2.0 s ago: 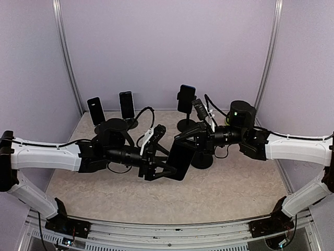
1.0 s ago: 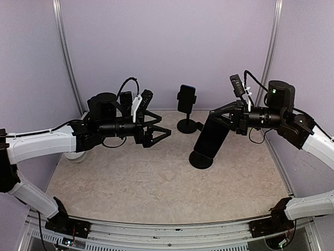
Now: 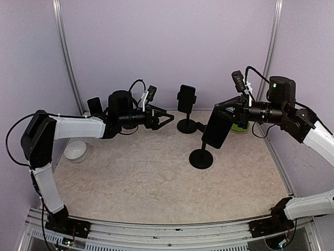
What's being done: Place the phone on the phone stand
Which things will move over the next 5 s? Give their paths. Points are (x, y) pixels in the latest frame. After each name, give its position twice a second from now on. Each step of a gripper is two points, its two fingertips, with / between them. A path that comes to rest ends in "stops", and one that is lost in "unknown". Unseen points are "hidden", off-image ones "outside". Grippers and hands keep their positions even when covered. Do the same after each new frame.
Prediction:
black smartphone: (218, 128) (221, 126) (225, 123) (227, 123) (227, 124) (228, 126) (228, 126) (230, 125) (231, 120) (232, 116) (232, 129)
black phone stand with round base: (201, 150) (201, 150) (201, 150) (201, 150) (201, 150) (201, 150) (201, 150) (202, 150) (207, 152) stops
robot's left gripper: (166, 112)/(173, 118) (180, 110)/(183, 117) (188, 122)/(189, 129) (195, 127)/(195, 134) (196, 120)/(196, 126) (196, 118)/(196, 124) (198, 122)/(197, 127) (198, 124)/(197, 125) (195, 133)/(195, 136) (196, 116)/(199, 122) (197, 111)/(199, 116)
robot's right gripper: (215, 109)/(216, 107) (228, 89)/(229, 89) (228, 94)/(229, 94) (230, 104)/(230, 103) (229, 105)/(230, 105) (230, 105)/(230, 104) (231, 105)/(232, 104) (233, 104)/(233, 104) (234, 99)/(234, 99) (235, 98)/(235, 97) (235, 105)/(236, 105)

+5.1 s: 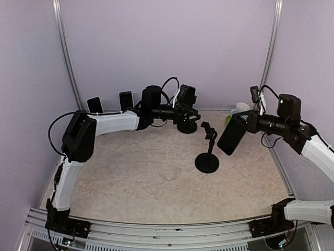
black smartphone: (232, 136) (227, 143) (225, 145) (225, 140) (226, 134) (226, 129) (230, 123) (237, 119) (237, 115) (235, 113) (233, 110)
robot's left gripper: (198, 113)/(200, 118) (203, 117)/(205, 121) (203, 130)/(204, 133) (202, 133)/(202, 136) (205, 133)/(206, 138) (212, 136)/(213, 141) (216, 148)/(217, 153) (203, 128)/(208, 138) (161, 114)/(168, 116) (164, 113)/(182, 121) (157, 109)/(176, 118)
robot's right gripper: (234, 116)/(235, 116) (228, 133)/(229, 133) (230, 127)/(231, 127) (231, 123)/(232, 123) (233, 117)/(234, 117) (231, 112)/(232, 113) (232, 107)/(234, 108) (241, 100)/(243, 101) (245, 94)/(247, 94) (242, 88)/(243, 88) (236, 91)/(236, 90)

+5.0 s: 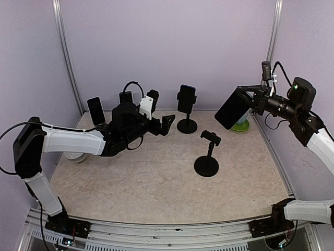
black smartphone: (233, 110) (232, 114) (232, 119) (232, 123) (231, 124) (231, 125) (231, 125) (226, 127) (215, 129) (208, 138) (203, 147)
black phone stand with round base: (208, 156) (208, 156) (208, 156) (208, 156) (207, 157) (207, 157) (207, 157) (206, 158) (205, 163) stops
robot's left gripper: (156, 108)/(175, 117) (178, 115)/(188, 131) (196, 126)/(198, 140) (203, 130)/(203, 139) (205, 134)/(204, 140) (205, 134)/(205, 138) (205, 135)/(205, 138) (203, 138)/(203, 140) (202, 142)/(202, 145) stops
robot's right gripper: (237, 90)/(238, 89) (233, 95)/(234, 95) (237, 99)/(237, 98) (236, 101)/(236, 100) (236, 102)/(236, 102) (236, 104)/(236, 103) (236, 104)/(236, 103) (227, 107)/(227, 106) (217, 107)/(217, 106) (202, 118)/(201, 117) (199, 129)/(198, 128)

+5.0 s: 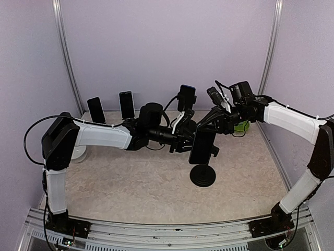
black smartphone: (202, 146) (204, 152) (206, 153) (207, 152) (207, 153) (207, 155) (208, 153) (210, 150) stops
robot's right gripper: (199, 128)/(198, 127) (200, 138)/(199, 137) (204, 135)/(203, 133) (204, 135)/(203, 133) (203, 135)/(203, 134) (204, 137)/(203, 136) (205, 135)/(205, 134) (207, 133)/(207, 133) (206, 133)/(206, 132) (204, 132)/(205, 131) (205, 131)/(208, 128)

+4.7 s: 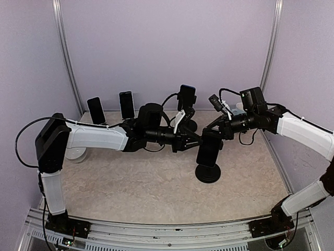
black smartphone: (209, 148) (210, 148) (210, 149) (211, 149) (212, 150) (213, 150) (212, 151) (212, 151) (212, 139) (214, 123) (221, 109)
black phone stand with round base: (209, 161) (208, 161) (208, 161) (209, 161) (210, 162) (210, 162) (210, 163) (210, 163) (215, 152) (221, 139) (225, 125)
robot's left gripper: (201, 140)/(202, 143) (201, 140)/(203, 143) (202, 141)/(204, 143) (202, 141)/(203, 144) (204, 143)/(205, 145) (204, 142)/(206, 145) (203, 136)/(208, 145) (183, 125)/(191, 136) (161, 125)/(172, 137) (152, 132)/(163, 144) (150, 132)/(161, 144)
robot's right gripper: (204, 132)/(205, 130) (205, 131)/(209, 127) (214, 118)/(221, 112) (219, 135)/(226, 130) (219, 144)/(223, 140) (219, 149)/(222, 146) (220, 150)/(221, 147) (220, 149)/(221, 147) (222, 134)/(223, 132) (220, 117)/(223, 117) (226, 106)/(228, 105)

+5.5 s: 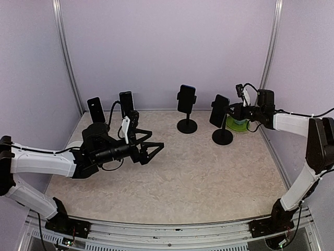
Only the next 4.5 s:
robot's left gripper: (152, 133)/(163, 145) (155, 134)/(166, 145) (156, 135)/(167, 147) (157, 136)/(168, 148) (157, 135)/(168, 148) (158, 134)/(169, 147) (164, 126)/(175, 138) (154, 119)/(168, 130) (153, 119)/(167, 130) (146, 114)/(161, 122)
robot's right gripper: (225, 109)/(228, 108) (229, 114)/(232, 113) (229, 117)/(234, 116) (231, 113)/(238, 112) (233, 111)/(243, 110) (235, 109)/(246, 107) (237, 111)/(253, 110) (240, 113)/(255, 114) stops

